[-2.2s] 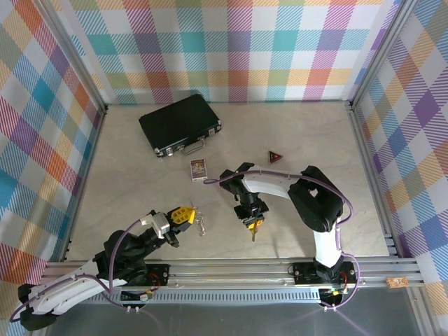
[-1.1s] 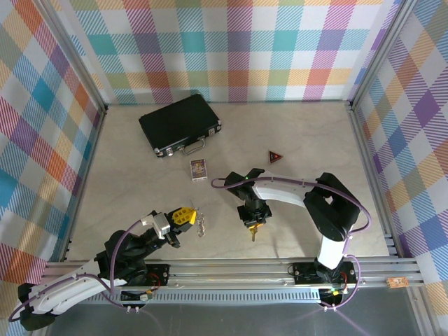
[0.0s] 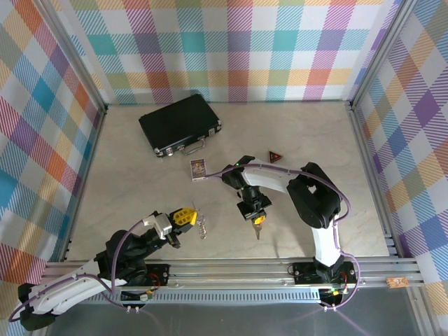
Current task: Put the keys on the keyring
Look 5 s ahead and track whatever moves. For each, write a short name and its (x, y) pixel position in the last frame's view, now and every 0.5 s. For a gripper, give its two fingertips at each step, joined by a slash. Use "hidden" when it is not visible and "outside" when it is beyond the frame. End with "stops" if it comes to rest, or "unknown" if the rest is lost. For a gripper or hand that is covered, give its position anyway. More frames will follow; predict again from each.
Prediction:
key with red tag: (258, 227) (259, 226) (260, 225) (260, 225) (261, 226) (262, 229) (264, 232) stops
robot's right gripper: (260, 221)/(260, 221) (261, 223)/(264, 221) (258, 221)/(267, 219) (258, 226)/(265, 226) (261, 225)/(264, 225) (265, 225)/(265, 225) (268, 230)/(268, 230) (267, 231)/(267, 231) (260, 225)/(266, 223) (261, 230)/(268, 229) (262, 229)/(268, 228)

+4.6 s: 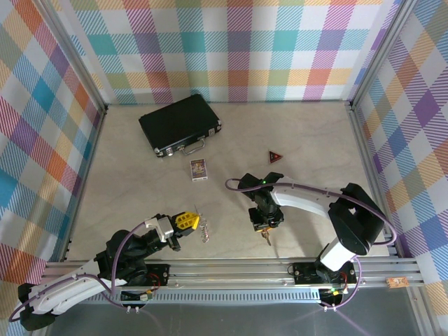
robot's right gripper: (260, 229)/(267, 228) (264, 231)/(269, 230) (265, 232)/(267, 232) (266, 232)/(266, 232) (268, 239)/(268, 239) (264, 232)/(268, 230) (266, 235)/(274, 233) (264, 234)/(270, 233) (266, 236)/(267, 236) (262, 226)/(262, 226) (268, 227)/(268, 227)

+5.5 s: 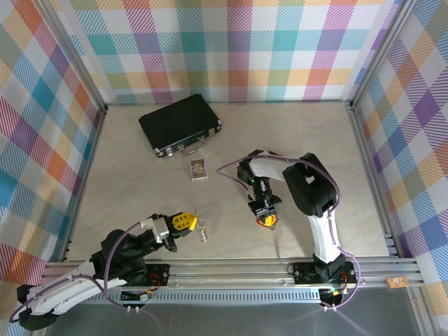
key with red tag: (266, 224) (266, 224) (266, 224) (266, 224) (266, 224) (266, 224) (266, 224) (265, 223) (259, 217) (252, 211) (244, 211)
robot's left gripper: (196, 217)/(197, 217) (196, 217)/(197, 217) (196, 217)/(196, 217) (196, 217)/(196, 217) (196, 217)/(196, 217) (196, 217)/(196, 217) (196, 217)/(196, 217) (197, 217)/(198, 218) (205, 214)/(205, 214) (201, 211)/(201, 211) (205, 214)/(205, 215)
robot's right gripper: (270, 225)/(270, 225) (266, 223)/(272, 220) (266, 228)/(276, 227) (265, 225)/(274, 225) (266, 225)/(272, 224) (268, 226)/(271, 225) (268, 226)/(270, 226) (268, 225)/(268, 225) (260, 211)/(260, 211) (256, 205)/(256, 205) (244, 209)/(244, 209)

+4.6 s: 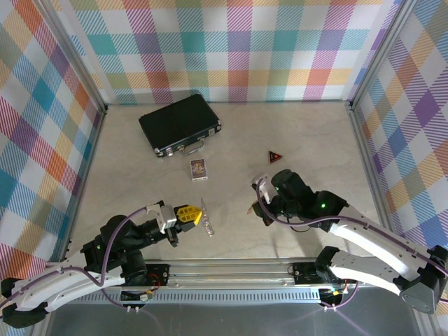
metal keyring holder with rings: (206, 220) (208, 227) (211, 234) (212, 231) (212, 229) (214, 227) (216, 226) (218, 225) (218, 225) (216, 223) (215, 222)
key with red tag: (251, 209) (242, 211) (234, 215) (230, 216) (225, 217) (223, 217) (222, 216) stops
robot's left gripper: (202, 211)/(202, 211) (207, 215)/(207, 215) (212, 221)/(212, 222) (212, 221)/(212, 221) (212, 218)/(212, 218) (212, 217)/(212, 217) (213, 216)/(213, 216) (214, 213)/(214, 213) stops
robot's right gripper: (253, 206)/(253, 206) (242, 210)/(242, 210) (235, 213)/(235, 213) (228, 216)/(228, 216) (225, 217)/(225, 217) (223, 216)/(223, 216) (223, 216)/(223, 216) (223, 211)/(223, 211) stops

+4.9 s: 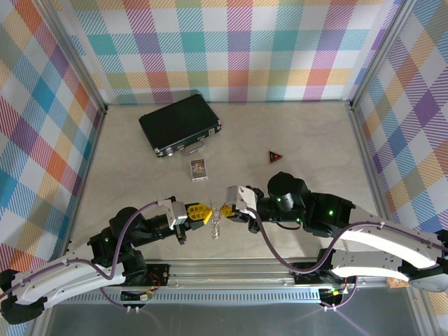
key with red tag: (221, 213) (221, 213) (221, 213) (221, 213) (221, 214) (221, 215) (221, 214) (221, 214) (220, 213) (225, 210) (233, 207)
robot's right gripper: (222, 211)/(222, 211) (222, 209)/(222, 209) (222, 209)/(222, 209) (222, 209)/(222, 209) (222, 212)/(222, 212) (221, 211)/(221, 211) (222, 210)/(222, 210) (221, 210)/(221, 210) (220, 211)/(220, 211) (220, 210)/(220, 210) (234, 201)/(234, 201)

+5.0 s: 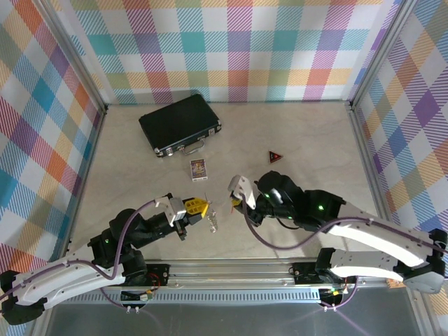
metal keyring holder with rings: (211, 216) (202, 218) (203, 219) (202, 220) (201, 222) (203, 223) (208, 224) (212, 225) stops
key with red tag: (233, 207) hidden (251, 222) hidden hidden (251, 218) stops
robot's left gripper: (208, 203)/(208, 204) (199, 205)/(199, 206) (199, 209)/(199, 209) (198, 209)/(198, 210) (197, 211)/(197, 211) (200, 213)/(200, 213) (208, 216)/(208, 216) stops
robot's right gripper: (234, 201)/(234, 201) (252, 210)/(252, 210) (250, 215)/(250, 215) (250, 216)/(250, 216) (252, 219)/(252, 219) (246, 215)/(252, 211) (253, 221)/(264, 218) (252, 217)/(261, 217) (252, 218)/(258, 218) stops

